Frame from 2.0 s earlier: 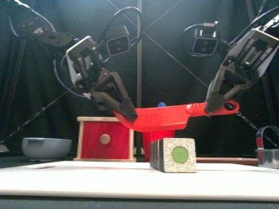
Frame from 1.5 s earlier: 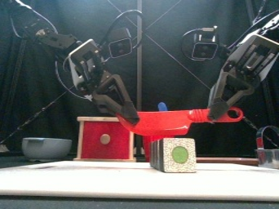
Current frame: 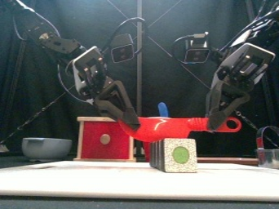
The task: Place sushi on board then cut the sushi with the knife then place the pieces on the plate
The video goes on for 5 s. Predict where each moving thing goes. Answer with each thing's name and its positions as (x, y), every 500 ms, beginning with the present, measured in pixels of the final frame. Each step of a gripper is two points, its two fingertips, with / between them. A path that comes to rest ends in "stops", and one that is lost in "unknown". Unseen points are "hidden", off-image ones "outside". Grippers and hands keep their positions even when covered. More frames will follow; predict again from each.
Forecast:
red plastic knife: (174, 128) (173, 128) (173, 127) (173, 128) (173, 128) (172, 127) (171, 128) (167, 127) (167, 127) (167, 128) (167, 135)
robot's left gripper: (142, 127)/(143, 122) (142, 125)/(143, 120) (142, 125)/(143, 119) (143, 124)/(143, 119) (142, 128)/(143, 122) (142, 131)/(143, 126) (142, 131)/(143, 126) (141, 133)/(142, 128) (142, 127)/(142, 122) (142, 127)/(142, 122) (141, 136)/(141, 131)
robot's right gripper: (203, 125)/(202, 126) (201, 124)/(200, 125) (200, 122)/(199, 123) (200, 122)/(199, 123) (200, 123)/(200, 124) (198, 121)/(197, 122) (196, 123)/(196, 124) (192, 120)/(191, 121) (192, 119)/(191, 120) (193, 119)/(192, 120) (196, 131)/(195, 131)

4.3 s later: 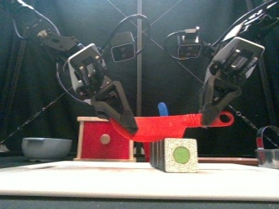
red plastic knife: (167, 126) (167, 132) (167, 141) (169, 147) (171, 133) (174, 121) (176, 122) stops
robot's left gripper: (142, 127)/(142, 122) (141, 132)/(141, 127) (139, 143)/(139, 140) (140, 149)/(141, 147) (143, 138)/(143, 135) (146, 114)/(145, 108) (146, 122)/(145, 116) (146, 124)/(145, 118) (145, 126)/(144, 120) (146, 124)/(144, 118) (146, 123)/(144, 117)
robot's right gripper: (193, 119)/(192, 120) (194, 126)/(194, 126) (197, 136)/(196, 137) (200, 148)/(199, 148) (199, 135)/(198, 136) (203, 113)/(202, 114) (209, 119)/(208, 120) (209, 122)/(208, 123) (209, 124)/(208, 125) (208, 122)/(207, 123) (208, 121)/(207, 122)

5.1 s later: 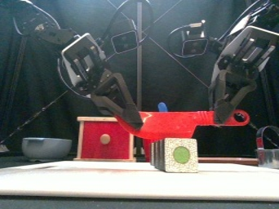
red plastic knife: (177, 123) (177, 124) (178, 128) (178, 137) (178, 147) (181, 139) (180, 119) stops
robot's left gripper: (146, 123)/(145, 118) (146, 124)/(145, 118) (146, 127)/(144, 122) (144, 143)/(143, 140) (142, 150)/(141, 147) (144, 140)/(143, 135) (147, 113)/(145, 104) (146, 119)/(143, 111) (146, 122)/(143, 113) stops
robot's right gripper: (208, 121)/(207, 122) (208, 122)/(207, 123) (210, 126)/(209, 126) (213, 138)/(211, 139) (215, 146)/(214, 146) (217, 139)/(216, 140) (208, 119)/(207, 120) (213, 120)/(212, 121) (214, 120)/(213, 122) (213, 114)/(212, 115) (215, 114)/(213, 115)

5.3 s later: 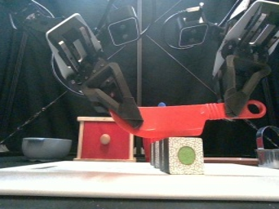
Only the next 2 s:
red plastic knife: (181, 119) (184, 135) (189, 129) (196, 107) (201, 94)
toy sushi roll: (178, 156) (178, 156) (180, 156) (182, 156) (184, 156)
robot's left gripper: (146, 122)/(144, 114) (146, 135)/(144, 129) (144, 143)/(142, 137) (150, 131)/(148, 121) (153, 77)/(143, 48)
robot's right gripper: (216, 114)/(215, 116) (222, 130)/(220, 131) (234, 142)/(233, 143) (239, 131)/(237, 133) (263, 93)/(261, 95)

